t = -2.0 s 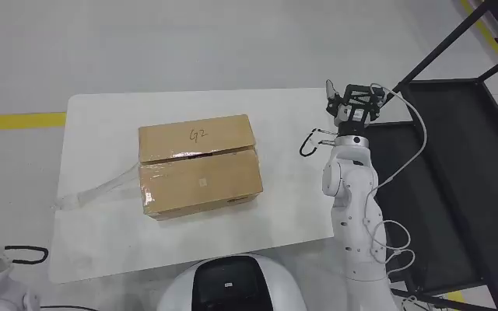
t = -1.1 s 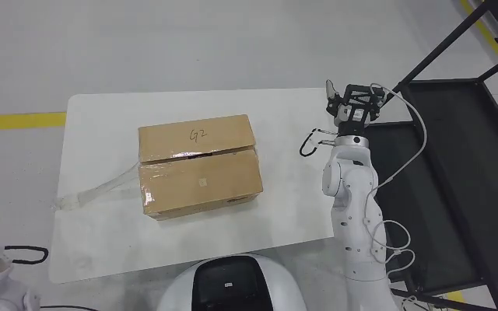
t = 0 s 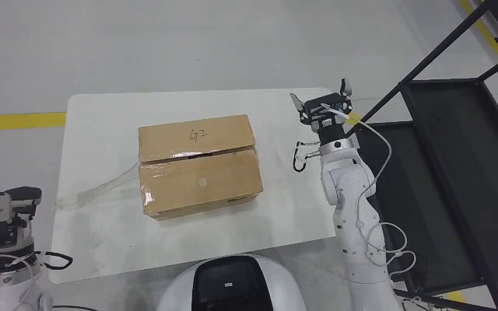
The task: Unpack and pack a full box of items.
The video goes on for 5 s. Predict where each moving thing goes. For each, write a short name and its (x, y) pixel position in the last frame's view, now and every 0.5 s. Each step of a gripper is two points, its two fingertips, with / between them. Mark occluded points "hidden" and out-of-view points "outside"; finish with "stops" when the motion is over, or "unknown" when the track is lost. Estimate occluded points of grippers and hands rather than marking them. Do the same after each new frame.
brown cardboard box: (200, 166) (200, 166) (200, 166) (200, 166) (200, 166) (200, 166) (200, 166) (199, 167) (197, 168) (192, 169) (189, 169)
robot's right gripper: (287, 97)/(344, 79) (269, 125)/(310, 86) (268, 126)/(310, 87) (262, 170)/(285, 121) (251, 149)/(267, 116) (245, 155)/(260, 127) (265, 143)/(273, 146) (248, 144)/(258, 148) (247, 157)/(253, 157) (249, 177)/(250, 169) (242, 221)/(242, 200)

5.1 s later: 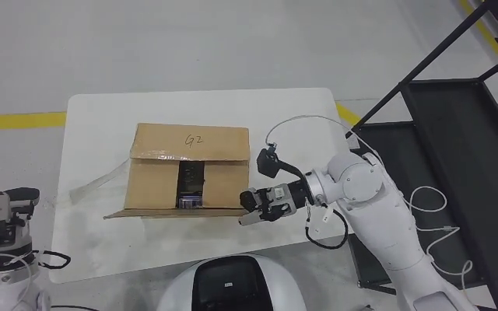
robot's right gripper: (241, 226)/(241, 204) (248, 214)/(243, 200) (235, 219)/(234, 208) (229, 211)/(229, 211) (231, 216)/(231, 216) (223, 199)/(223, 199) (231, 178)/(231, 178) (235, 164)/(235, 164) (238, 142)/(238, 142) (236, 117)/(236, 117) (230, 109)/(230, 109)

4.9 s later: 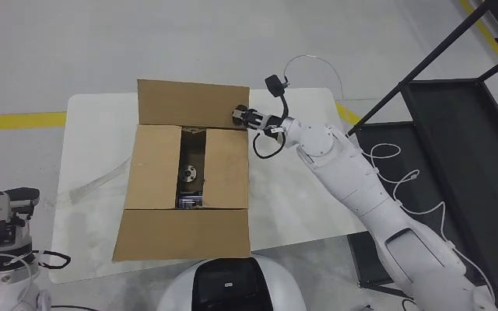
robot's left gripper: (21, 184)/outside (21, 184)/outside (21, 184)/outside (21, 184)/outside (21, 184)/outside (21, 184)/outside (21, 184)/outside (21, 184)/outside (21, 184)/outside (21, 184)/outside outside
robot's right gripper: (230, 110)/(230, 111) (230, 110)/(230, 110) (219, 115)/(222, 117) (197, 133)/(220, 139) (193, 135)/(218, 142) (159, 137)/(193, 146) (143, 146)/(174, 156) (120, 153)/(148, 155) (95, 152)/(115, 152) (100, 140)/(101, 140) (109, 148)/(109, 148)

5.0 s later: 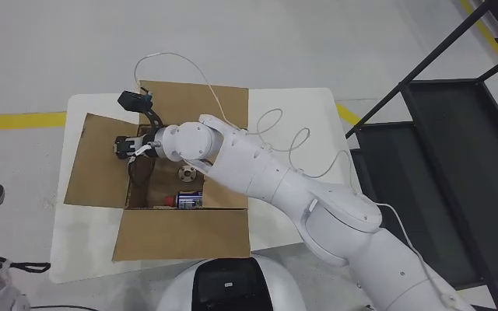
robot's left gripper: outside (52, 169)/(3, 179) (75, 168)/(44, 167) (83, 169)/(58, 167) (72, 170)/(51, 174) stops
robot's right gripper: (109, 148)/(109, 148) (114, 140)/(115, 140) (125, 129)/(125, 129) (149, 148)/(165, 146) (147, 171)/(193, 149) (148, 178)/(192, 155) (157, 175)/(202, 153) (162, 159)/(206, 139) (162, 156)/(206, 134) (149, 158)/(197, 136) (156, 165)/(202, 146)

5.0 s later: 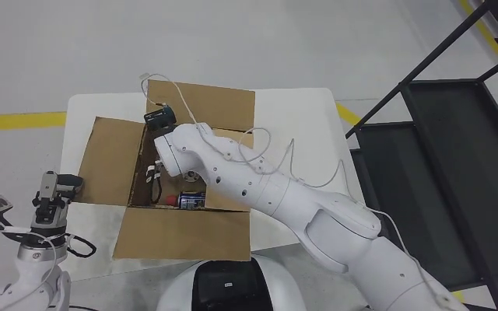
brown cardboard box: (192, 169) (192, 169) (192, 169) (198, 174) (200, 176) (200, 176) (200, 176) (200, 176) (218, 174) (216, 183) (216, 183)
blue spray can with red cap: (198, 201) (198, 201) (198, 201) (203, 205) (205, 207) (205, 207) (205, 207) (205, 207) (219, 207) (230, 213) (230, 213)
round metal flange: (191, 173) (191, 173) (191, 173) hidden hidden (199, 180) (199, 180) (199, 180) (212, 178) (226, 187) (226, 187)
robot's left gripper: (70, 170)/(49, 175) (70, 171)/(49, 175) (70, 171)/(49, 175) (70, 171)/(49, 175) (70, 170)/(49, 175) (70, 170)/(49, 175) (70, 171)/(49, 175) (70, 170)/(49, 175) (57, 168)/(32, 175) (42, 168)/(14, 175) (59, 166)/(35, 170)
robot's right gripper: (156, 165)/(202, 146) (163, 178)/(204, 153) (159, 180)/(201, 153) (173, 182)/(217, 157) (183, 169)/(233, 150) (180, 162)/(231, 145) (193, 162)/(242, 145) (194, 162)/(244, 146) (206, 171)/(245, 160) (201, 165)/(238, 152) (191, 178)/(235, 163)

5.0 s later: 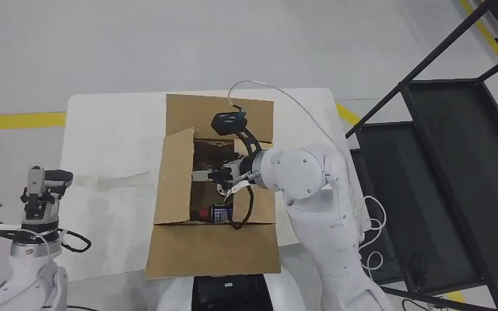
brown cardboard box: (216, 183) (216, 183) (216, 183) (219, 182) (187, 172) (178, 170) stops
blue spray can with red cap: (230, 213) (230, 213) (230, 213) (231, 213) (205, 202) (198, 200) stops
round metal flange: (226, 187) (226, 187) (226, 187) (226, 186) (198, 177) (194, 175) (193, 175) (193, 175) (193, 175) (193, 175) hidden
robot's left gripper: (59, 166)/(35, 170) (54, 168)/(29, 171) (51, 169)/(24, 172) (43, 171)/(14, 174) (20, 176)/outside (24, 177)/outside (27, 175)/outside (20, 179)/outside outside outside outside
robot's right gripper: (191, 178)/(235, 163) (167, 185)/(213, 174) (168, 180)/(189, 177) (161, 170)/(162, 170) (125, 166)/(126, 166) (132, 165)/(163, 160) (125, 181)/(174, 172) (98, 180)/(150, 174) (50, 164)/(112, 158) (49, 154)/(106, 159) (48, 137)/(103, 151)

